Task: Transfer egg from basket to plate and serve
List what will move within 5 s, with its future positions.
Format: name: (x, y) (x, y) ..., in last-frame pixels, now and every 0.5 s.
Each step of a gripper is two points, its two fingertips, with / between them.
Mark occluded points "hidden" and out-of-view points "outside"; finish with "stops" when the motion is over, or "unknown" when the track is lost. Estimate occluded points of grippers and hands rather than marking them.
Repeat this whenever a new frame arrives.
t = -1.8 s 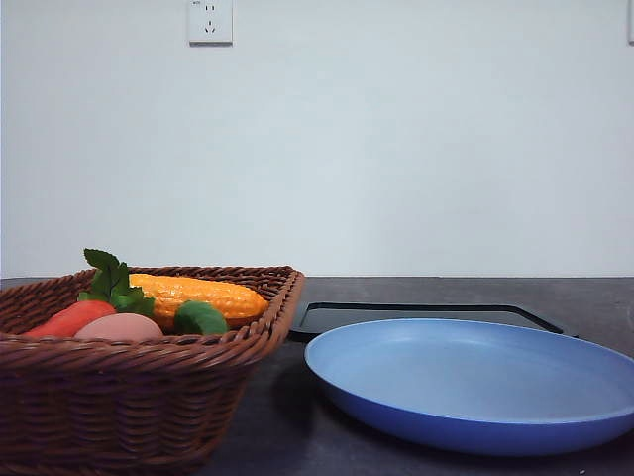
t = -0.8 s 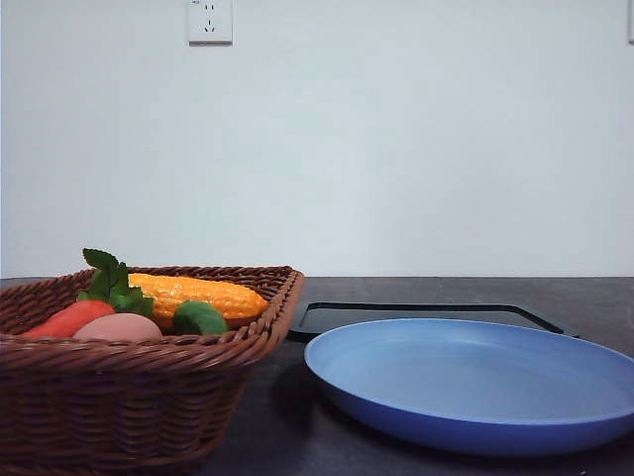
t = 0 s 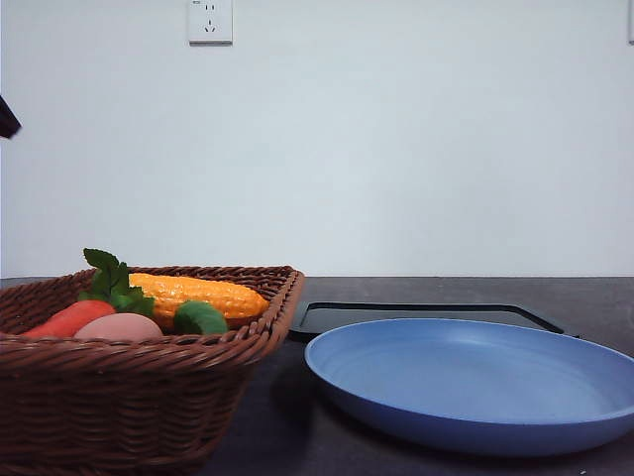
brown egg: (119, 339) (119, 339) (119, 339) (119, 339) (119, 339) (119, 339) (119, 339) (114, 339) (99, 336) (219, 129) (398, 112)
blue plate: (477, 385) (477, 385) (482, 387) (487, 390) (490, 367) (503, 290) (507, 265) (507, 265) (506, 264) (489, 246) (474, 240)
robot's left gripper: (27, 139)/(28, 139) (49, 164)/(78, 131) (52, 164)/(80, 130) (52, 163)/(81, 129) (64, 168)/(107, 112) (103, 232)/(159, 204) (111, 352)/(173, 344) (112, 384)/(158, 382) (118, 378)/(142, 377) (286, 87)/(307, 71) (465, 130)/(496, 111)
robot's right gripper: outside (632, 246)/outside (626, 336)/outside (612, 374)/(613, 374) (628, 319)/(628, 319) outside outside outside outside outside (629, 221)/(629, 221)

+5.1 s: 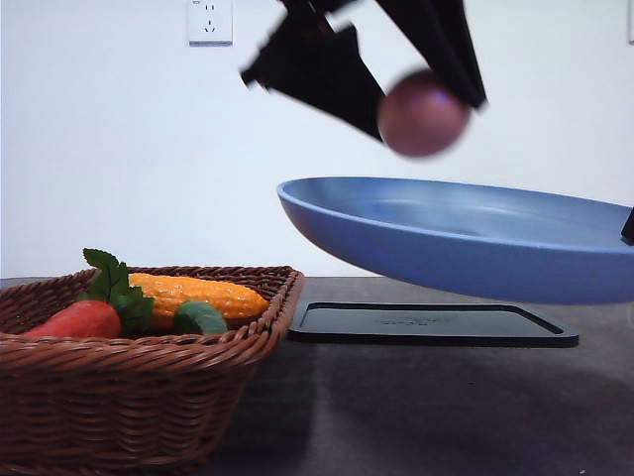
brown egg: (423, 114) (439, 198) (456, 212) (568, 251) (577, 264) (502, 255) (457, 260) (457, 286) (456, 302) stops
blue plate: (472, 240) (470, 246) (472, 257) (484, 286) (473, 287) (444, 267) (428, 265) (430, 292) (431, 307) stops
robot's left gripper: (462, 123)/(492, 104) (479, 211)/(511, 198) (460, 228)/(539, 198) (407, 108)/(481, 50) outside outside outside outside outside outside (85, 8)/(85, 8)
robot's right gripper: (629, 221)/(629, 221) (630, 226)/(630, 226) outside outside (612, 278)/(612, 278) (534, 233)/(534, 233) (502, 269)/(502, 269) (511, 302)/(518, 306) (507, 273)/(529, 285) (551, 121)/(551, 121) outside

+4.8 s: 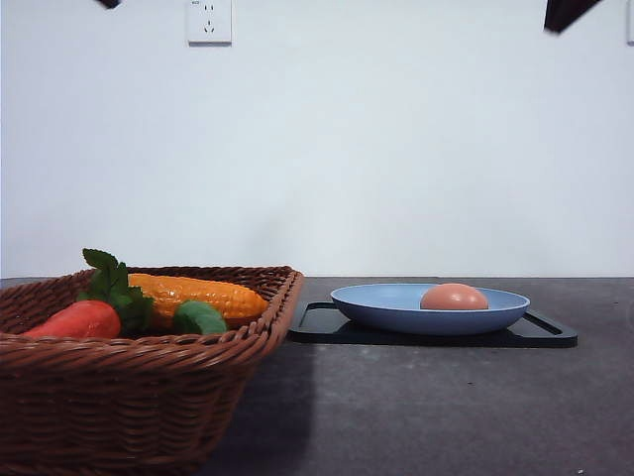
robot's left gripper: outside (73, 20)/(73, 20) (32, 81)/(32, 81) (34, 77)/(34, 77) outside outside outside outside stops
robot's right gripper: (546, 23)/(546, 23) outside (613, 23)/(613, 23) (611, 14)/(611, 14) (611, 14)/(611, 14) (611, 14)/(611, 14) (611, 13)/(611, 13) (611, 13)/(611, 13) (611, 13)/(611, 13) outside outside

